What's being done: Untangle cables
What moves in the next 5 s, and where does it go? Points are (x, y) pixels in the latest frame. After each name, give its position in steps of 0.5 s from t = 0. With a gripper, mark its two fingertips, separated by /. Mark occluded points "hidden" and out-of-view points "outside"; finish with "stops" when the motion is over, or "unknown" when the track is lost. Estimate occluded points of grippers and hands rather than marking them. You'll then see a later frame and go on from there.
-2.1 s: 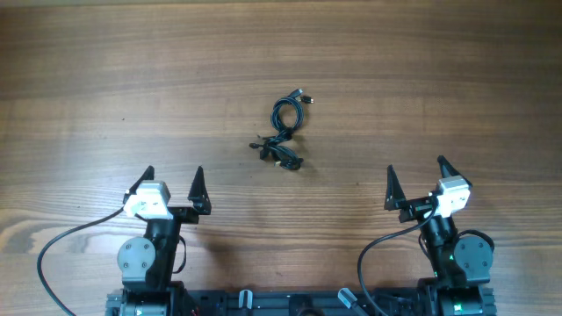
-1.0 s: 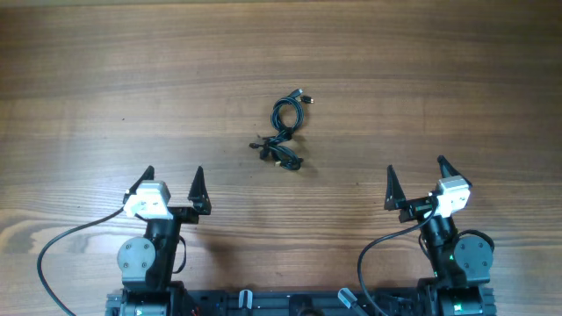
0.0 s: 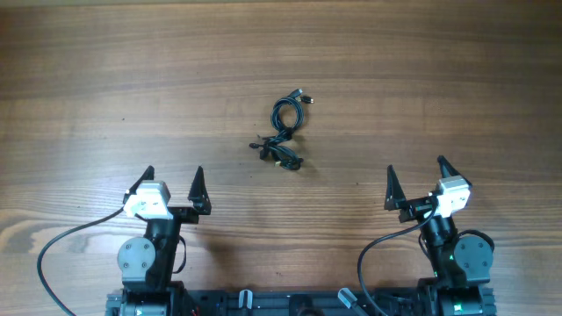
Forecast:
tangled black cable bundle: (283, 133) (283, 133) (283, 133) (283, 133) (283, 133) (283, 133) (283, 133) (283, 133) (283, 133) (316, 139) (294, 125)
robot's left gripper: (153, 167)/(198, 168) (153, 167)/(198, 168) (153, 167)/(198, 168) (153, 167)/(198, 168) (153, 167)/(198, 168) (157, 151)/(201, 156) (185, 94)/(229, 96) (229, 130)/(251, 120) (269, 147)/(293, 133) (290, 143)/(290, 143) (272, 108)/(272, 108)
robot's right gripper: (390, 167)/(437, 157) (390, 167)/(437, 157) (390, 167)/(437, 157) (390, 167)/(437, 157) (390, 167)/(438, 157) (380, 162)/(423, 148) (380, 117)/(425, 105) (362, 93)/(398, 89) (357, 93)/(392, 94) (357, 95)/(391, 97) (301, 116)/(327, 109)

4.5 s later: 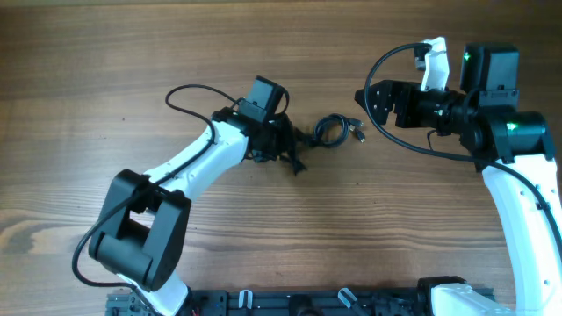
tangled black cable bundle: (316, 139) (294, 125) (271, 112) (261, 115) (260, 138) (257, 138) (257, 138) (277, 143) (292, 139) (288, 146) (279, 152)
robot's left gripper: (290, 143)/(290, 143) (272, 108)/(272, 108) (271, 107)/(271, 107) (270, 107)/(270, 107) (244, 130)/(244, 129) (255, 131)/(255, 131) (255, 132)/(257, 129) (252, 146)/(260, 139) stops
robot's right gripper: (357, 95)/(391, 97) (301, 116)/(327, 109) (273, 121)/(282, 118) (262, 121)/(264, 121) (294, 132)/(294, 132) (259, 141)/(269, 138) (259, 144)/(259, 144) (286, 140)/(286, 140) (281, 113)/(281, 113) (274, 132)/(296, 129) (270, 164)/(278, 161)

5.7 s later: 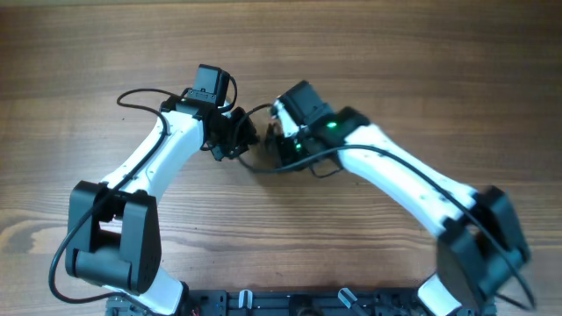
tangled black cable bundle: (283, 149) (292, 151) (291, 159) (296, 154) (279, 127) (264, 113) (257, 116) (250, 119) (240, 120) (225, 111) (236, 124)
robot's left gripper: (249, 147)/(258, 140) (250, 147)/(258, 140) (235, 114)/(244, 109) (264, 163)/(273, 159) (290, 109)/(290, 109) (264, 105)/(264, 105) (263, 104)/(264, 104) (238, 105)/(238, 105) (247, 104)/(247, 103) (237, 96)/(237, 96) (222, 122)/(222, 122)
robot's right gripper: (277, 157)/(278, 156) (329, 131)/(330, 131) (316, 121)/(332, 120) (327, 108)/(348, 108) (303, 112)/(321, 107) (269, 134)/(276, 122) (254, 135)/(255, 133) (258, 128)/(258, 128) (243, 133)/(252, 122) (216, 123)/(227, 119) (250, 118)/(250, 118)

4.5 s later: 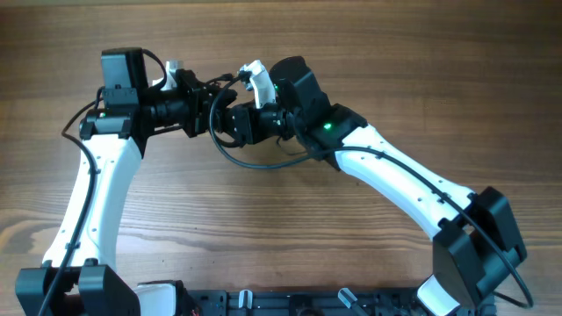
tangled black cable bundle: (225, 111) (236, 124) (248, 112) (252, 120) (256, 128) (255, 112) (244, 135) (234, 169) (220, 177) (212, 177) (212, 177)
robot's left gripper: (237, 96)/(237, 96) (222, 122)/(222, 122) (229, 135)/(229, 135) (219, 84)/(219, 83) (258, 92)/(258, 91) (258, 90)/(259, 90) (215, 94)/(215, 93) (192, 166)/(192, 166) (172, 209)/(197, 187) (143, 163)/(167, 141) (149, 158)/(170, 137)
robot's right gripper: (216, 123)/(227, 119) (250, 118)/(250, 118) (303, 106)/(303, 106) (302, 148)/(326, 145) (273, 116)/(297, 105) (275, 112)/(292, 109) (283, 120)/(297, 124) (283, 124)/(298, 126) (281, 125)/(299, 128) (249, 153)/(269, 153) (211, 178)/(231, 174)

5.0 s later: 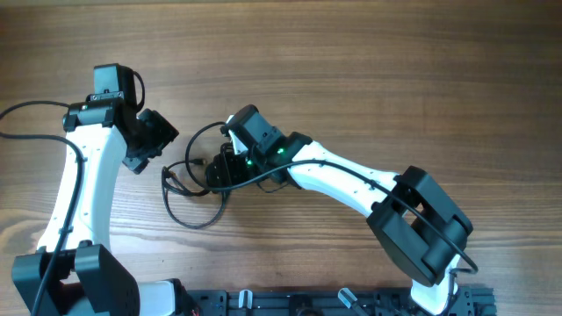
tangled black cable bundle: (212, 177) (212, 177) (215, 176) (216, 176) (224, 162) (238, 144) (248, 135) (241, 145) (240, 141) (246, 132) (269, 126)
robot's left gripper: (149, 158)/(170, 137) (197, 171)/(214, 159) (213, 189)/(232, 180) (230, 166)/(231, 166) (244, 146)/(244, 146) (258, 117)/(258, 117) (247, 139)/(248, 139) (242, 144)/(242, 144) (241, 143)/(241, 143) (230, 149)/(231, 149) (226, 138)/(227, 138)
robot's right gripper: (211, 178)/(231, 174) (288, 96)/(311, 102) (299, 97)/(323, 104) (288, 107)/(312, 105) (250, 135)/(267, 116) (257, 138)/(277, 138) (277, 104)/(295, 104) (255, 119)/(276, 125) (237, 106)/(254, 121) (267, 106)/(269, 107) (314, 99)/(315, 101)

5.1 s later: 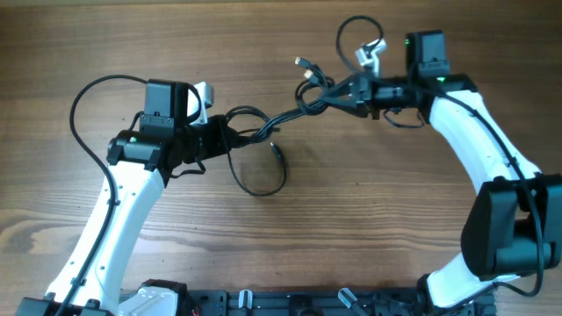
tangled black cable bundle: (274, 125) (218, 151) (240, 151) (240, 156) (249, 153) (252, 158) (250, 165) (253, 151) (248, 148) (242, 146) (254, 143)
robot's left gripper: (230, 137)/(230, 136) (194, 153)/(194, 153) (242, 143)/(242, 143) (239, 143)/(239, 143) (240, 141)/(240, 141) (233, 153)/(233, 153) (212, 165)/(212, 165) (236, 135)/(237, 135) (240, 129)/(240, 129) (235, 126)/(235, 126) (230, 127)/(230, 127)
robot's right gripper: (326, 95)/(327, 97) (326, 108)/(328, 108) (271, 128)/(279, 118) (248, 165)/(250, 150) (250, 152)/(250, 152) (297, 86)/(298, 86) (369, 68)/(377, 72) (252, 141)/(259, 126) (250, 146)/(252, 142) (288, 96)/(288, 96) (280, 112)/(288, 103)

